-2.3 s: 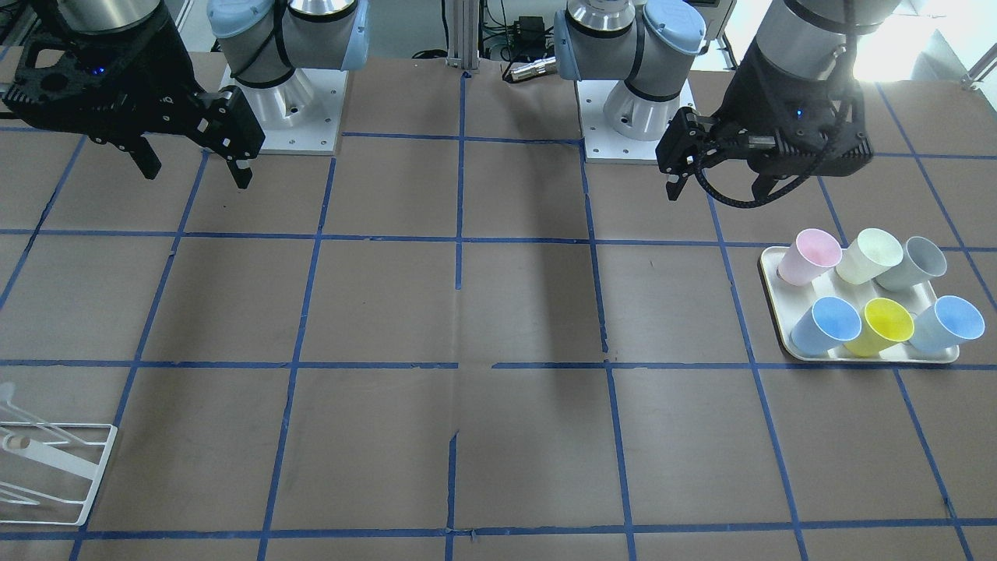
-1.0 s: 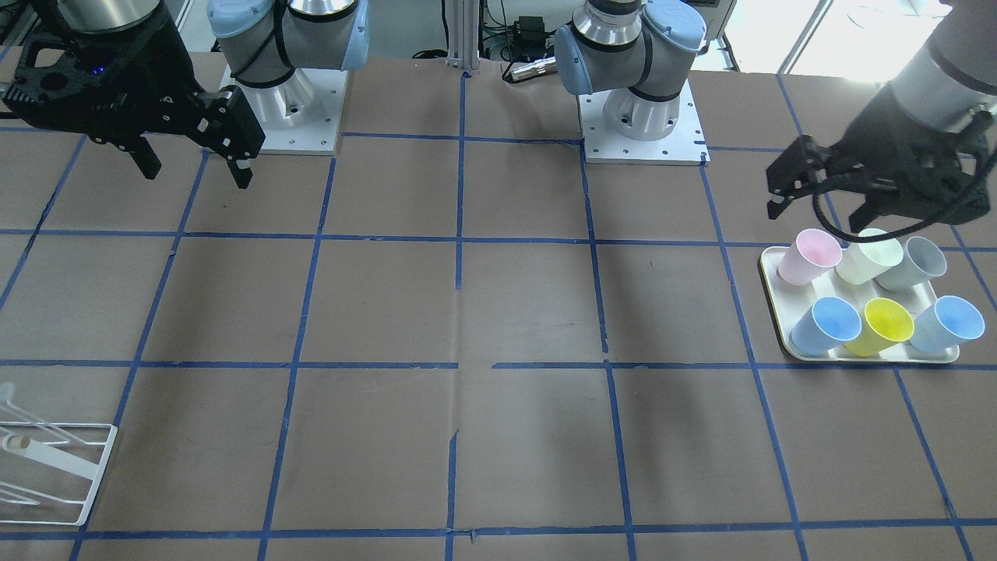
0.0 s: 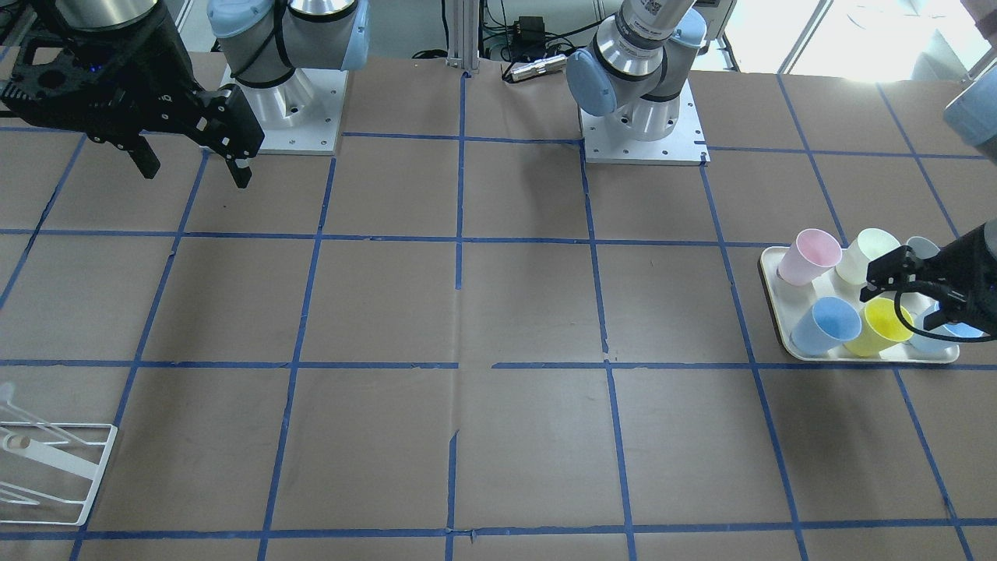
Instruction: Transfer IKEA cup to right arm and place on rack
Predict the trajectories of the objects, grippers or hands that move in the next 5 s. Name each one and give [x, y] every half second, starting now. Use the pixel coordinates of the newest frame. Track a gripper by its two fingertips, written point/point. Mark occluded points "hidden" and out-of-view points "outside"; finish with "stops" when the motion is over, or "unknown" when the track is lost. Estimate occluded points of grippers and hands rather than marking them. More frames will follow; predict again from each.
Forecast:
light blue cup: [826, 326] [826, 326] [826, 326] [826, 326] [826, 326] [826, 326] [827, 326] [827, 325] [814, 314] [765, 284] [715, 253]
robot's left gripper: [923, 323]/[864, 297] [906, 337]/[853, 310] [900, 344]/[848, 314] [892, 350]/[842, 319] [893, 350]/[842, 320] [885, 349]/[836, 319] [870, 347]/[836, 326] [852, 337]/[850, 336] [847, 331]/[846, 330] [810, 292]/[809, 291] [687, 254]/[687, 253]

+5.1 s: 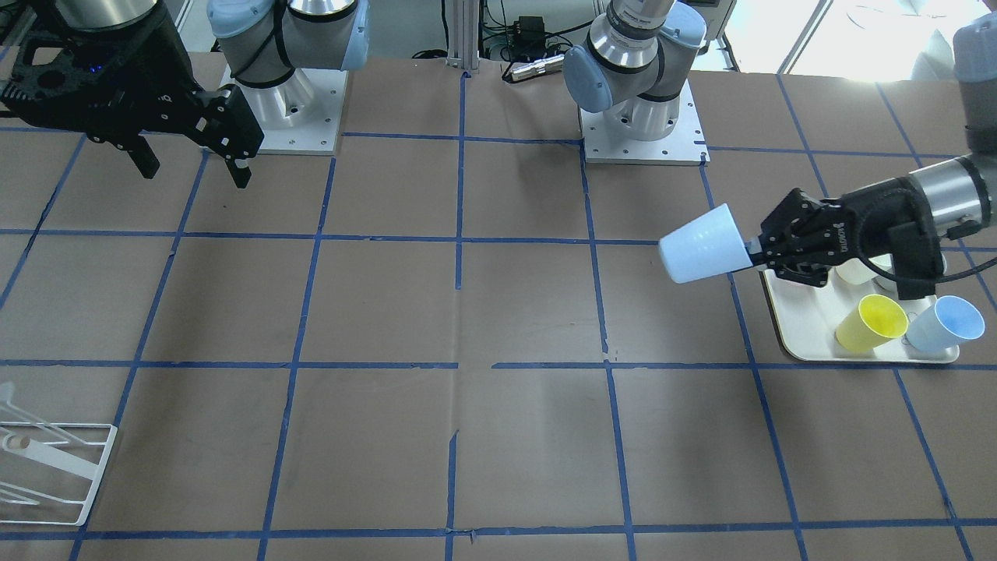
light blue cup: [704, 246] [500, 187] [448, 174] [414, 167] [388, 160] [371, 154] [363, 150] stops
robot's left gripper: [655, 245]/[654, 244] [497, 211]/[498, 210] [451, 211]/[451, 210] [418, 196]/[418, 195] [383, 183]/[383, 181] [380, 183]/[380, 181] stops
robot's right gripper: [240, 184]/[157, 174] [235, 173]/[160, 166] [164, 147]/[116, 145] [115, 123]/[110, 129] [152, 108]/[175, 114] [201, 103]/[233, 105] [249, 128]/[273, 116] [308, 148]/[314, 130] [322, 161]/[321, 141] [344, 165]/[338, 146] [347, 161]/[342, 149]

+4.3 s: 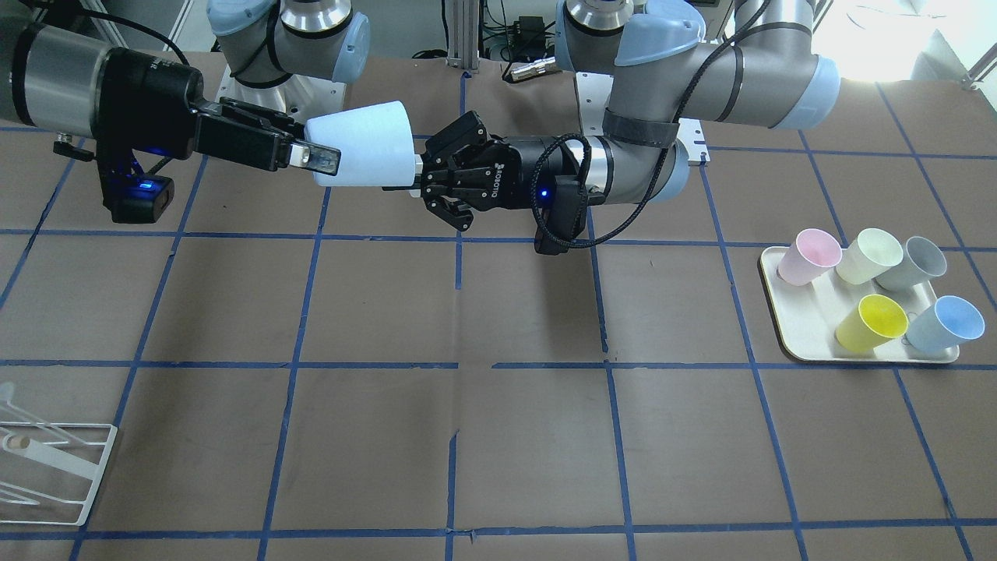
light blue cup: [361, 146] [362, 148] [363, 149] [364, 150] [294, 181] [221, 215] [143, 247] [67, 281] [39, 333] [21, 370] [15, 385]
robot's left gripper: [378, 177]/[378, 176] [378, 176]/[378, 175] [378, 180]/[378, 172] [383, 196]/[385, 146] [408, 196]/[411, 144] [466, 213]/[466, 165] [534, 237]/[531, 191] [582, 263]/[567, 226] [670, 304]/[625, 279] [754, 269]/[677, 247] [756, 230]/[676, 219]
robot's right gripper: [340, 163]/[335, 145] [346, 163]/[340, 148] [346, 161]/[341, 149] [345, 163]/[340, 151] [323, 171]/[316, 160] [230, 215]/[209, 200] [119, 246]/[81, 226] [79, 279]/[21, 271] [49, 332]/outside outside outside

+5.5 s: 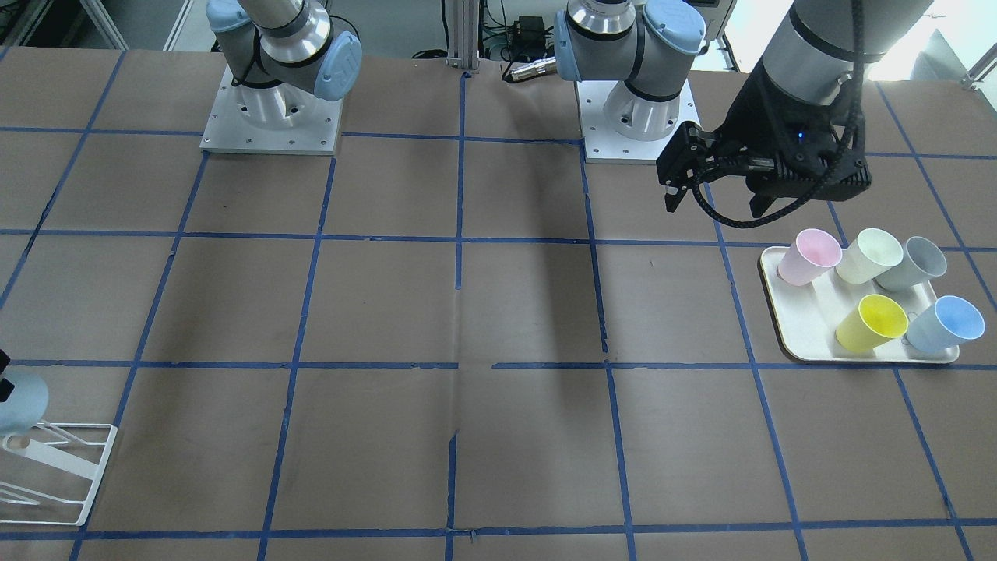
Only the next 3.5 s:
light blue cup: [9, 400] [26, 403] stops
robot's right gripper: [3, 394]/outside [10, 394]/outside [6, 355]/outside [16, 233]/outside [44, 162]/outside [153, 152]/[68, 146] [244, 162]/[158, 160] [252, 173]/[164, 173]

